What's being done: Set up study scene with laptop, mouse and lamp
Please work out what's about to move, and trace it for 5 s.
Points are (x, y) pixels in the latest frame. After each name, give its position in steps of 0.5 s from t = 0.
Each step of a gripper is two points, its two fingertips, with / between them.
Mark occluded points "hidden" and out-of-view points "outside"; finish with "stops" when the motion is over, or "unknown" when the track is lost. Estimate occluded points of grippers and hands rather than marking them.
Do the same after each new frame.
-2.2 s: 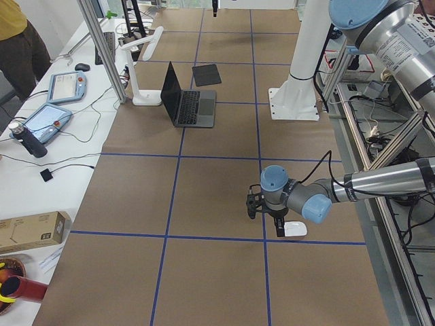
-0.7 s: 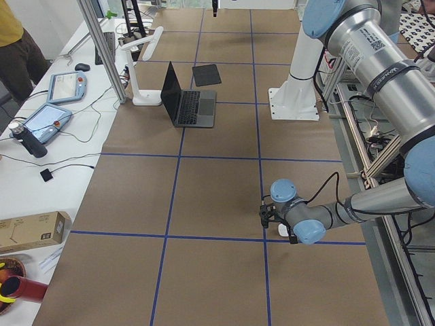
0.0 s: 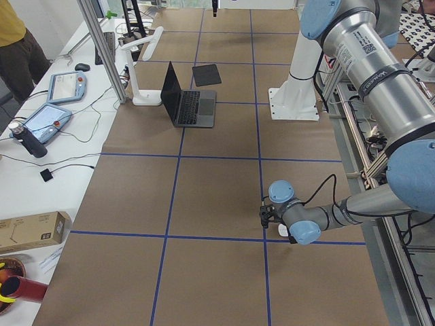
white computer mouse: (293, 229) (293, 229) (293, 229) (293, 229) (292, 218) (287, 203) (276, 179) (262, 152) (240, 112) (224, 84) (217, 76)
robot's left gripper: (294, 240)/(291, 220) (295, 242)/(292, 223) (295, 242)/(293, 224) (294, 238)/(293, 224) (293, 232)/(292, 218) (292, 214)/(291, 201) (285, 192)/(284, 180) (263, 160)/(262, 149) (241, 119)/(240, 110) (225, 88)/(224, 80) (214, 75)/(213, 69)

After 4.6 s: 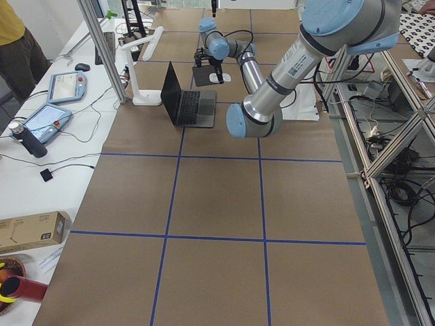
white computer mouse: (220, 77) (216, 75) (212, 73) (210, 72) (211, 75) (211, 77) (211, 77) (211, 77) hidden hidden (211, 77)
robot's left gripper: (221, 83)/(220, 76) (213, 75)/(211, 69) (211, 76)/(210, 70) (213, 78)/(211, 72) (214, 79)/(212, 73) (214, 79)/(211, 71) (214, 72)/(211, 63) (220, 68)/(218, 58) (215, 88)/(217, 77) (198, 120)/(205, 108) (179, 165)/(191, 150)

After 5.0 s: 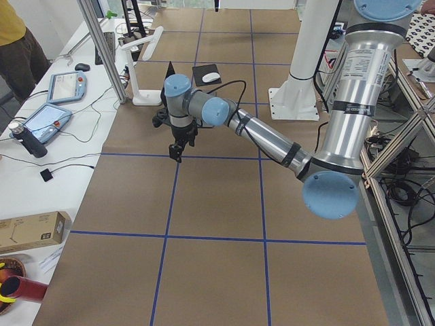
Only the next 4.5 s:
robot's left gripper: (178, 169)/(191, 154) (190, 223)/(202, 202) (217, 254)/(225, 229) (217, 252)/(225, 228) (212, 244)/(222, 221) stops

